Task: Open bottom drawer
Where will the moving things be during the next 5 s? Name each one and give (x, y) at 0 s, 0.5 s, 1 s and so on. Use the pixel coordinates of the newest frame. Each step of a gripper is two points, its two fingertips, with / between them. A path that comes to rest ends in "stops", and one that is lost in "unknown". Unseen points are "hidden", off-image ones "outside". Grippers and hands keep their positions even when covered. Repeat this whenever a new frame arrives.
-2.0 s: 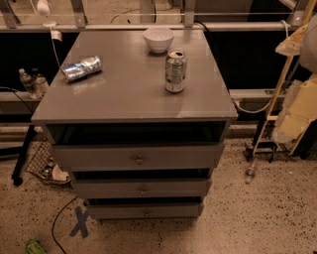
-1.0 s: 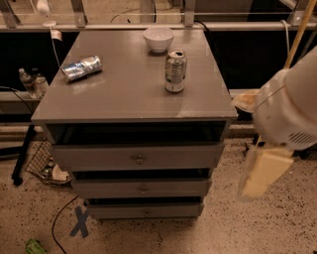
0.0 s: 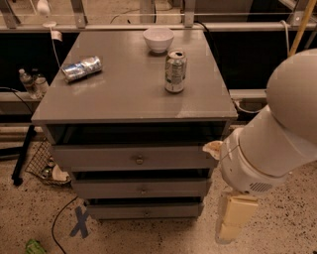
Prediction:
robot gripper with yellow padded fingers: (203, 148)/(223, 241) (176, 174)/(195, 251) (158, 195)/(175, 252) (155, 201)/(168, 252) (158, 202)/(169, 252) (171, 205)/(178, 252) (183, 208)/(187, 252) (184, 209)/(186, 252) (182, 209)/(184, 252) (178, 208)/(180, 251) (178, 207)/(178, 250)

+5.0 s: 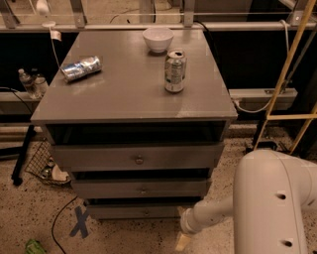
robot gripper with yellow padded fingers: (178, 207)/(178, 250) (178, 206)/(177, 248) (178, 203)/(175, 245) (177, 201)/(174, 242) (176, 199)/(173, 238) (175, 198)/(171, 234) (174, 198)/(168, 229) (171, 199)/(167, 218) (170, 202)/(167, 218) stops

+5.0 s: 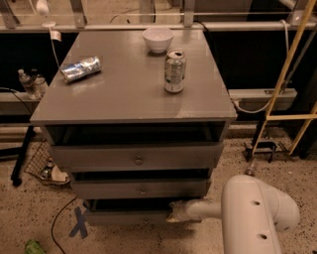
grey drawer with round knob: (144, 212) (144, 212) (144, 214) (144, 215) (144, 217) (144, 218) (143, 220) (142, 222) stops
robot gripper with yellow padded fingers: (169, 204)/(166, 220) (170, 206)/(167, 221) (169, 209)/(167, 224) (170, 212)/(167, 227) (170, 215)/(168, 230) (171, 218)/(168, 233) (171, 221)/(168, 236) (171, 224)/(168, 240) stops

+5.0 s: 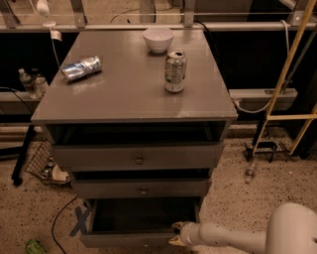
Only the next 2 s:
robot gripper with yellow padded fingers: (172, 226)/(168, 242) (177, 218)/(170, 247) (179, 213)/(170, 252) (185, 209)/(175, 252) (191, 205)/(180, 249)

